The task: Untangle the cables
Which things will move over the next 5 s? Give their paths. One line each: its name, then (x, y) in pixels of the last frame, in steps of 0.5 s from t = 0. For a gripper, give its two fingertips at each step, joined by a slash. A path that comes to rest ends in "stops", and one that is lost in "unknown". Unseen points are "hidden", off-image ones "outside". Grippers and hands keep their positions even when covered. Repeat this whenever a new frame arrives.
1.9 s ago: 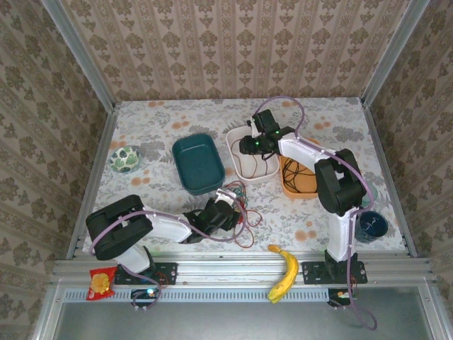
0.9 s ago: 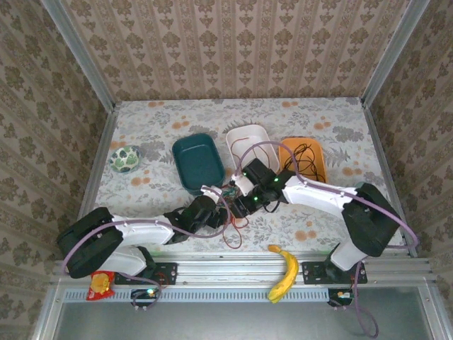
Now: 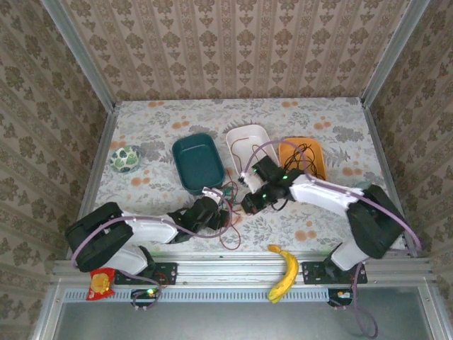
red cable: (235, 198) (257, 162) (270, 107) (258, 140) (252, 157) stops
red cable: (229, 228) (232, 226) (233, 225) (233, 226) (235, 227) (235, 228) (235, 228) (235, 228) (241, 228) (255, 215) (261, 201)
red cable: (226, 200) (228, 199) (228, 198) (228, 198) (228, 198) (228, 200) (228, 200) (228, 200) (228, 200) (232, 196) (234, 194)
green cable: (229, 196) (232, 197) (232, 197) (232, 197) (232, 197) (233, 200) (233, 201) (233, 201) (233, 201) (237, 200) (239, 200)
robot's left gripper: (210, 204)/(225, 211) (212, 202)/(227, 208) (212, 202)/(227, 209) (213, 203)/(228, 209) (214, 203)/(229, 210) (213, 203)/(228, 211) (197, 192)/(220, 199) (164, 191)/(190, 188) (163, 190)/(190, 187) (175, 192)/(202, 194) (205, 189)/(228, 200)
robot's right gripper: (243, 209)/(244, 209) (264, 144)/(264, 144) (272, 96)/(273, 96) (257, 145)/(258, 145) (251, 160)/(251, 160) (248, 149)/(258, 148) (232, 217)/(239, 208) (221, 242)/(227, 228) (228, 246)/(233, 234) (251, 224)/(260, 212) (255, 219)/(265, 211)

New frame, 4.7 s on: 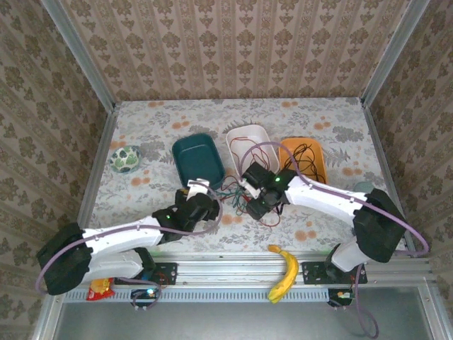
red cable: (260, 208) (261, 195) (261, 183) (261, 170) (264, 131) (262, 125) (256, 152) stops
robot's left gripper: (189, 191)/(214, 198) (213, 188)/(235, 200) (227, 190)/(244, 200) (238, 196)/(240, 197) (230, 197)/(238, 202) (218, 178)/(241, 187) (184, 180)/(210, 179) (189, 181)/(214, 183) (206, 187)/(228, 194) (219, 190)/(235, 197) (224, 200)/(225, 201)
robot's right gripper: (254, 212)/(265, 201) (254, 223)/(261, 217) (256, 207)/(257, 207) (270, 156)/(270, 156) (280, 100)/(281, 100) (260, 128)/(260, 128) (253, 156)/(253, 156) (246, 153)/(257, 152) (260, 153)/(272, 152) (247, 205)/(256, 201) (247, 209)/(255, 205)

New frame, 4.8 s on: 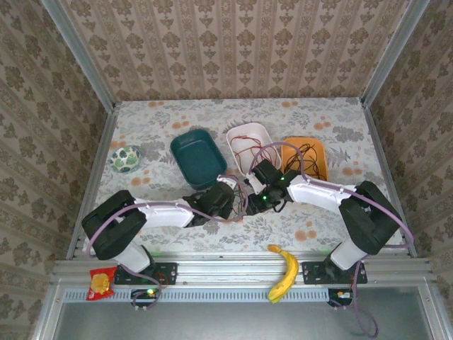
red cable: (237, 197) (234, 197) (235, 197) (240, 171) (256, 142) (258, 131) (260, 146) (260, 154) stops
green cable: (234, 198) (226, 201) (226, 201) (226, 201) (226, 201) (226, 201) (226, 201) (225, 195) (223, 188) (213, 179) (205, 168)
green cable: (241, 203) (239, 205) (240, 205) (243, 192) (256, 193) (260, 208) stops
green cable: (234, 195) (226, 199) (226, 199) (227, 200) (227, 200) (227, 200) (228, 200) (229, 197) (226, 195) (224, 192) (221, 193)
robot's left gripper: (224, 197)/(229, 200) (216, 207)/(216, 207) (215, 209)/(216, 209) (216, 209)/(217, 209) (217, 209)/(217, 209) (217, 209)/(217, 209) (216, 209)/(216, 209) (219, 200)/(219, 201) (219, 197)/(219, 197) (211, 188)/(212, 188) (199, 175)/(199, 175)
robot's right gripper: (248, 210)/(257, 206) (245, 209)/(253, 205) (238, 201)/(240, 200) (249, 171)/(250, 171) (265, 147)/(266, 147) (264, 131)/(264, 131) (255, 153)/(260, 152) (251, 148)/(263, 147) (231, 192)/(237, 189) (237, 187)/(237, 187) (239, 178)/(245, 177)

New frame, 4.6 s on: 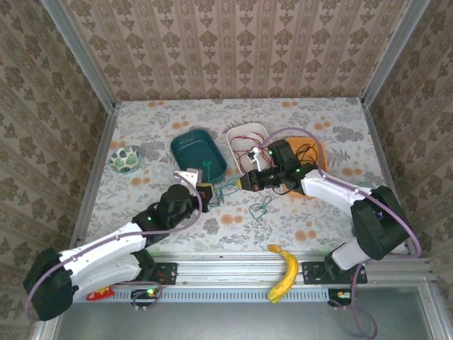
green cable: (210, 177) (204, 165) (198, 154) (198, 157) stops
green cable: (260, 208) (260, 208) (260, 208) (260, 208) (260, 208) (261, 206) (260, 202) (257, 195) (253, 189) (241, 180) (225, 170)
robot's left gripper: (210, 185)/(210, 185) (190, 169)/(191, 169) (181, 159)/(181, 159) (181, 157)/(202, 157) (219, 180)/(238, 191) (242, 202)/(253, 214) (250, 199)/(259, 209) (247, 200)/(257, 211) (242, 182)/(255, 193) (247, 184)/(252, 188) (240, 178)/(240, 178)
robot's right gripper: (239, 184)/(239, 184) (243, 173)/(251, 172) (250, 170)/(259, 169) (251, 177)/(260, 176) (259, 196)/(269, 195) (265, 199)/(275, 198) (270, 197)/(279, 197) (270, 193)/(271, 193) (261, 182)/(261, 182) (259, 175)/(259, 175) (267, 177)/(268, 178)

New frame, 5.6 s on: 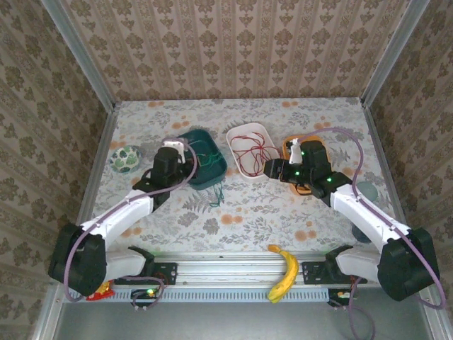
green cable: (217, 195) (217, 195) (217, 195) (217, 195) (220, 194) (226, 189) (228, 182) (218, 173) (199, 161) (190, 151) (197, 153)
robot's left gripper: (197, 159)/(197, 159) (181, 150)/(181, 150) (174, 148)/(197, 148) (163, 186)/(187, 182) (179, 194)/(202, 195) (208, 193)/(226, 200) (224, 190)/(227, 192) (213, 177)/(213, 177) (192, 167)/(192, 167) (177, 154)/(177, 154) (195, 147)/(195, 147)
robot's right gripper: (264, 167)/(273, 169) (263, 174)/(273, 175) (238, 192)/(247, 188) (221, 199)/(228, 196) (224, 194)/(225, 194) (235, 186)/(235, 186) (232, 188)/(233, 188) (247, 178)/(247, 178) (242, 173)/(250, 173) (247, 170)/(256, 170) (249, 174)/(257, 174)

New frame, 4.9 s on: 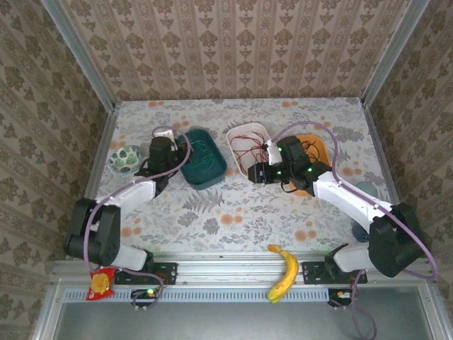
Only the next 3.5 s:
robot's left gripper: (189, 146)/(189, 146) (191, 158)/(211, 152) (140, 167)/(167, 158) (111, 193)/(138, 183) (116, 184)/(140, 177) (121, 169)/(146, 162) (131, 166)/(155, 164) (131, 165)/(155, 162)
robot's right gripper: (248, 174)/(257, 173) (250, 174)/(259, 172) (281, 162)/(296, 163) (314, 170)/(342, 176) (311, 162)/(336, 165) (307, 155)/(332, 156) stops

